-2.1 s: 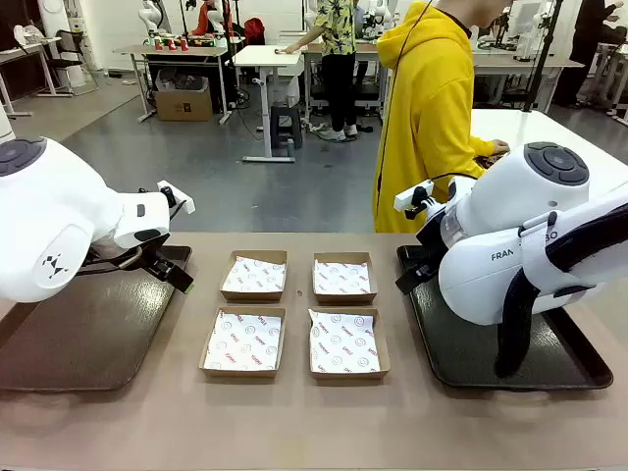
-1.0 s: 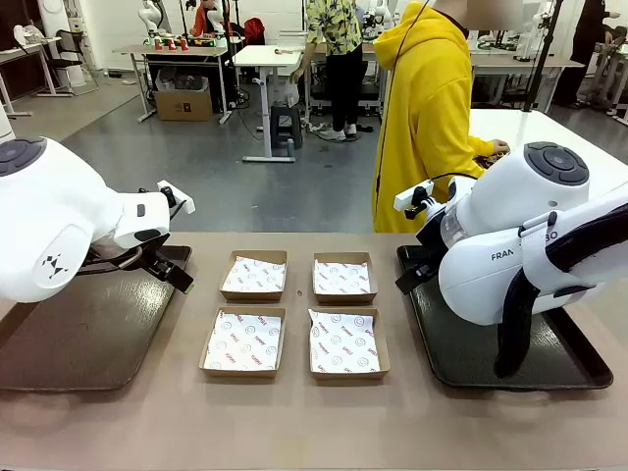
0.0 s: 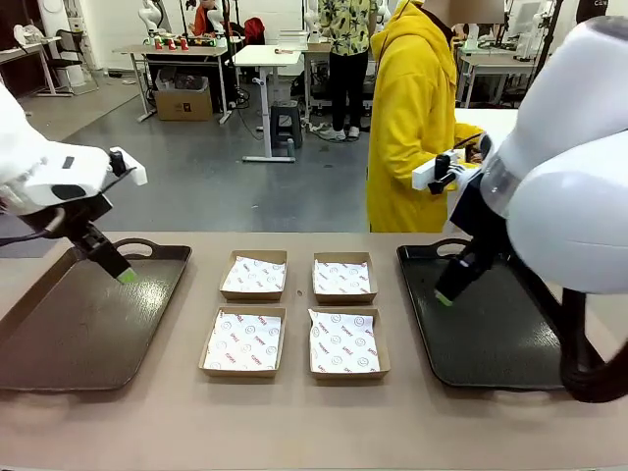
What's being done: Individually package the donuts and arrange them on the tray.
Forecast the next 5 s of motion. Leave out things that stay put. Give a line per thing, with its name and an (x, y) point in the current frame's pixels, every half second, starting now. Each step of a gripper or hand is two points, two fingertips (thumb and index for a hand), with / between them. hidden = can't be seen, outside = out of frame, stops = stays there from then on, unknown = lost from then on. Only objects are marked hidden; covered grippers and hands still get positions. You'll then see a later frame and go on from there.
yellow sprinkled donut: hidden hidden (421, 179) (374, 179) (337, 184) (330, 196) (321, 206) (311, 214) (324, 202) (336, 193) (338, 187)
red glazed donut: hidden hidden (385, 180) (334, 177) (291, 180) (279, 192) (267, 202) (256, 212) (271, 199) (285, 189) (287, 184)
dark donut with white drizzle: hidden hidden (369, 165) (329, 163) (295, 164) (285, 173) (275, 181) (263, 187) (276, 178) (289, 171) (291, 167)
chocolate sprinkled donut: hidden hidden (401, 165) (366, 165) (338, 169) (333, 178) (324, 185) (313, 190) (325, 181) (336, 175) (337, 170)
small black serving tray: hidden hidden (396, 181) (351, 179) (313, 183) (304, 194) (294, 203) (283, 210) (297, 199) (310, 190) (312, 185)
hand on the left: outside outside (346, 175)/(339, 183) (298, 169)/(290, 179) (254, 168)/(247, 179) (238, 177)/(231, 187) (225, 186)/(218, 196) (213, 196)/(207, 205) (228, 185)/(222, 195) (244, 177)/(237, 185) (247, 178)/(241, 185)
hand on the right: outside outside (438, 173)/(446, 178) (400, 175)/(408, 180) (371, 181)/(379, 187) (369, 190)/(377, 198) (362, 198)/(371, 205) (352, 203)/(361, 210) (362, 193)/(372, 200) (366, 185)/(381, 192) (370, 182)/(382, 187)
robot's left gripper: (129, 280)/(102, 252) (120, 279)/(93, 251) (136, 272)/(119, 265) (53, 212)/(81, 254) (13, 200)/(40, 253) (16, 225)/(23, 272) stops
robot's right gripper: (481, 267)/(444, 299) (493, 268)/(455, 302) (471, 254)/(433, 260) (495, 217)/(496, 173) (572, 300)/(589, 255) (618, 325)/outside stops

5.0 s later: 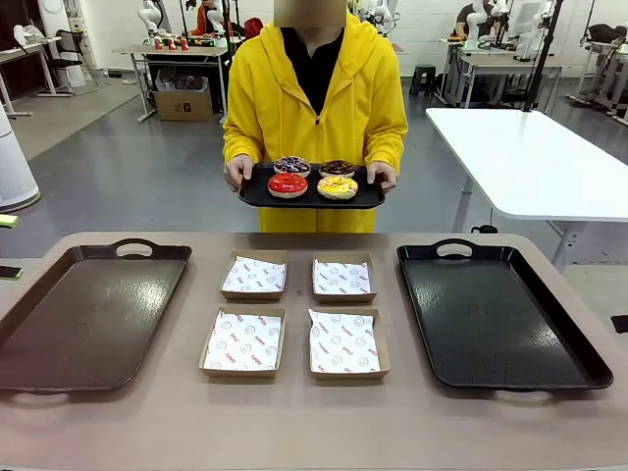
robot's right gripper: (618, 325)/outside (546, 292)/(530, 252) (454, 283)/(413, 259) (439, 295)/(392, 279) (439, 294)/(392, 279) (437, 311)/(388, 301) (418, 329)/(368, 327) (403, 330)/(355, 329) (401, 342)/(358, 342) (393, 342)/(363, 342) (382, 342)/(379, 342)

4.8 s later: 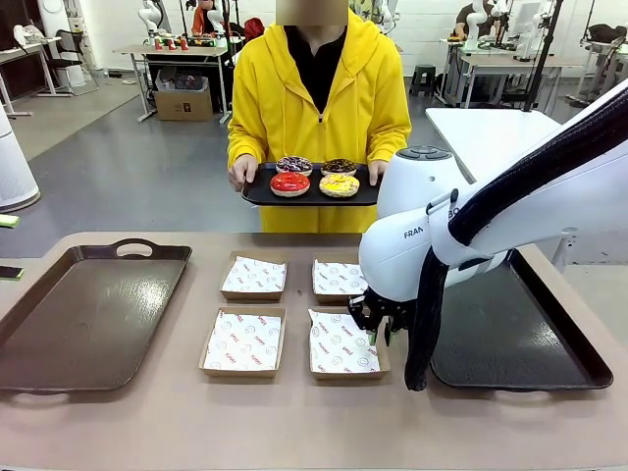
paper-lined cardboard box: (348, 342) (347, 344) (336, 342) (342, 280) (349, 218) (351, 205) (352, 204) (352, 206) (352, 207) (352, 207) (402, 216)
yellow sprinkled donut: (339, 185) (337, 185) (335, 184) (334, 183) (333, 182) (332, 181) (329, 159) (345, 187) (349, 206) (347, 207) (394, 218)
red glazed donut: (289, 184) (287, 184) (285, 182) (284, 181) (284, 181) (282, 180) (286, 181) (290, 184) (288, 185) (275, 189) (265, 191)
dark donut with white drizzle: (293, 166) (292, 166) (290, 164) (290, 163) (289, 163) (288, 163) (290, 163) (292, 165) (290, 167) (278, 172) (269, 174)
chocolate sprinkled donut: (339, 168) (338, 168) (336, 167) (335, 165) (334, 164) (333, 164) (334, 165) (338, 166) (335, 168) (323, 173) (315, 175)
small black serving tray: (314, 184) (312, 184) (309, 183) (309, 182) (308, 182) (307, 181) (310, 181) (315, 184) (312, 185) (299, 189) (290, 191)
hand on the left: (249, 181)/(243, 187) (247, 181)/(241, 186) (245, 178)/(239, 184) (289, 172)/(282, 180) (332, 167)/(325, 176) (348, 173)/(341, 180) (348, 156)/(339, 166) (358, 173)/(358, 193) (313, 151)/(307, 167) (243, 172)/(237, 181) (222, 182)/(217, 189)
hand on the right: (373, 184)/(385, 188) (378, 181)/(385, 187) outside outside outside outside outside outside outside (361, 180)/(369, 186) (357, 184)/(363, 190)
robot's left gripper: (17, 228)/(21, 276) (17, 228)/(21, 276) (17, 228)/(21, 276) (17, 228)/(21, 276) (17, 228)/(21, 276) (17, 228)/(21, 276) (17, 228)/(21, 276) (17, 228)/(21, 276) (17, 228)/(21, 276) (17, 228)/(21, 276) (49, 225)/(35, 268)
robot's right gripper: (381, 343)/(377, 343) (381, 342)/(381, 342) (374, 331)/(373, 331) (389, 241)/(388, 241) (387, 202)/(386, 202) (386, 198)/(385, 198) (387, 197)/(386, 197) (386, 197)/(386, 197) (386, 197)/(386, 197) (386, 197)/(386, 197) (424, 202)/(423, 202)

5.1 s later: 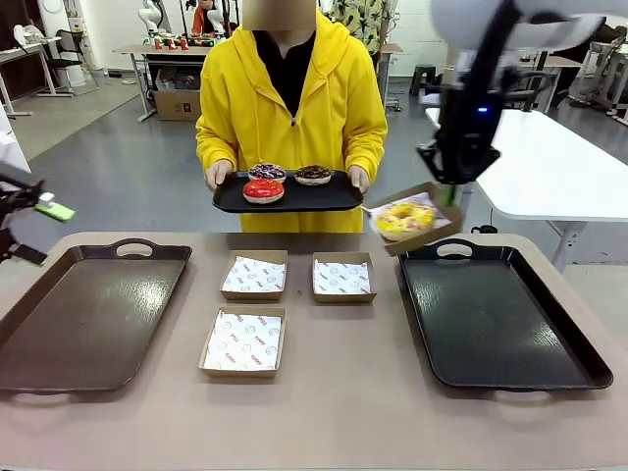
paper-lined cardboard box: (414, 219) (477, 243) (491, 259) (493, 273) (494, 279) (494, 279) (490, 290) (485, 307) (480, 325) stops
yellow sprinkled donut: (406, 221) (467, 246) (481, 263) (483, 277) (484, 283) (484, 283) (481, 294) (475, 311) (470, 328) (467, 326) (467, 332)
red glazed donut: (263, 191) (270, 189) (279, 187) (289, 184) (295, 184) stops
dark donut with white drizzle: (267, 174) (273, 172) (282, 170) (293, 167) (298, 166) stops
chocolate sprinkled donut: (313, 176) (319, 173) (328, 171) (338, 169) (342, 169) stops
small black serving tray: (289, 191) (294, 189) (304, 187) (314, 185) (318, 184) stops
hand on the left: (220, 183)/(215, 189) (226, 181)/(221, 189) (236, 178)/(231, 187) (248, 176)/(243, 185) (252, 175)/(247, 184) stops
hand on the right: (356, 185)/(362, 191) (362, 183)/(368, 189) (371, 181)/(376, 188) (381, 180)/(386, 187) (385, 179)/(390, 186) stops
robot's left gripper: (64, 222)/(43, 263) (138, 230)/(93, 253) (191, 255)/(142, 263) (220, 289)/(170, 289) (232, 307)/(181, 307) (231, 304)/(181, 305) (229, 324)/(179, 325) (243, 332)/(195, 334) (244, 338)/(197, 338) (241, 344)/(194, 343) (237, 343)/(189, 344)
robot's right gripper: (443, 204)/(442, 204) (521, 226)/(521, 226) (532, 265)/(531, 265) (531, 268)/(530, 268) (531, 268)/(531, 268) (531, 268)/(531, 268) (528, 279)/(528, 279) (521, 299)/(521, 299) (516, 316)/(516, 316) (512, 315)/(512, 315) (522, 318)/(499, 315)

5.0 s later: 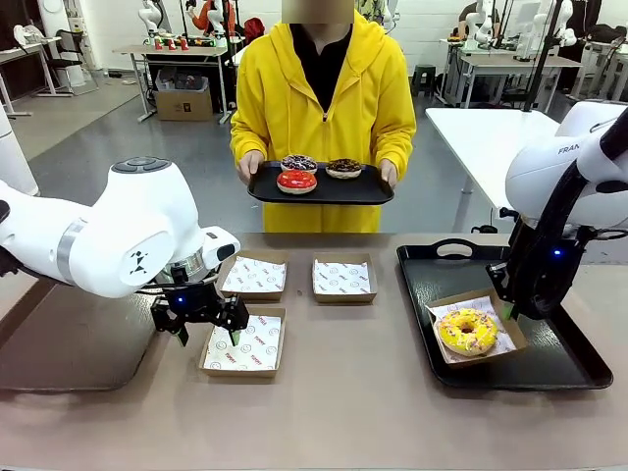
paper-lined cardboard box: (244, 341) (244, 341) (243, 341) (242, 341) (242, 313) (242, 271) (241, 226) stops
red glazed donut: (296, 182) (296, 183) (296, 184) (296, 184) (296, 182) (296, 181) (295, 181) (293, 177) (281, 170) (252, 219) (253, 224)
hand on the left: (253, 172)/(248, 183) (253, 173)/(248, 183) (254, 174)/(249, 184) (253, 174)/(248, 184) (256, 170)/(249, 182) (277, 167)/(267, 180) (310, 165)/(296, 179) (309, 167)/(297, 182) (301, 165)/(290, 173) (273, 203)/(267, 220) (250, 176)/(241, 185)
robot's left gripper: (237, 343)/(189, 344) (224, 345)/(200, 345) (219, 346)/(207, 346) (213, 345)/(212, 345) (210, 327)/(210, 327) (208, 265)/(208, 265) (209, 225)/(208, 226) (214, 223)/(213, 223) stops
robot's right gripper: (522, 318)/(499, 315) (526, 318)/(495, 314) (537, 315)/(487, 309) (536, 316)/(486, 310) (563, 298)/(515, 285) outside outside outside stops

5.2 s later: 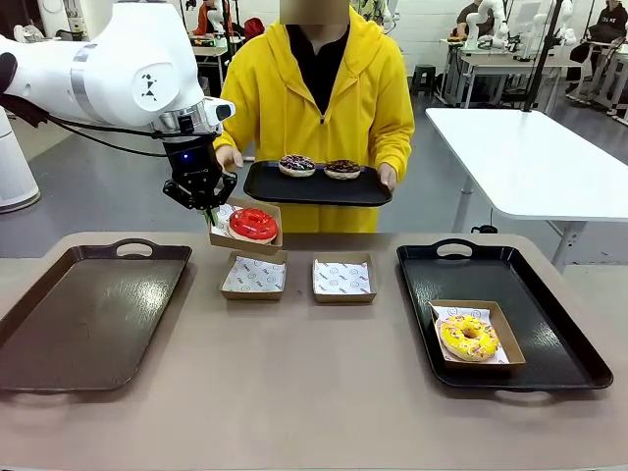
paper-lined cardboard box: (246, 225) (246, 225) (207, 233) (161, 246) (128, 269) (102, 287) (101, 290) (98, 299) (97, 304) (97, 309) (96, 313)
red glazed donut: (253, 226) (253, 226) (217, 235) (174, 248) (142, 272) (116, 290) (114, 294) (112, 304) (110, 309) (109, 313) (108, 317)
dark donut with white drizzle: (296, 166) (285, 167) (284, 168) (286, 167) (290, 165) (294, 164) stops
chocolate sprinkled donut: (341, 170) (330, 170) (329, 169) (331, 169) (336, 168) (339, 168) stops
hand on the left: (241, 165)/(231, 171) (238, 175)/(231, 181) (238, 178)/(232, 184) (239, 177)/(233, 185) (244, 175)/(238, 182) (248, 173)/(242, 181) stops
hand on the right: (384, 184)/(390, 189) (372, 181)/(378, 188) (371, 179)/(377, 186) (374, 178)/(380, 185) (378, 179)/(383, 185) (382, 180)/(387, 185) (382, 180)/(387, 185) (383, 180)/(389, 185) outside outside outside
robot's left gripper: (214, 222)/(213, 222) (214, 222)/(213, 222) (202, 214)/(201, 214) (123, 245)/(123, 245) (71, 281)/(71, 282) (65, 287)/(65, 287) (65, 287)/(65, 287) (64, 297)/(63, 297) (62, 307)/(62, 307) stops
robot's right gripper: outside outside outside (538, 223)/(511, 192) (471, 228)/(435, 210) (464, 233)/(428, 216) (465, 233)/(429, 216) (436, 228)/(392, 223) (411, 233)/(369, 230) (391, 254)/(350, 252) (391, 258)/(351, 256)

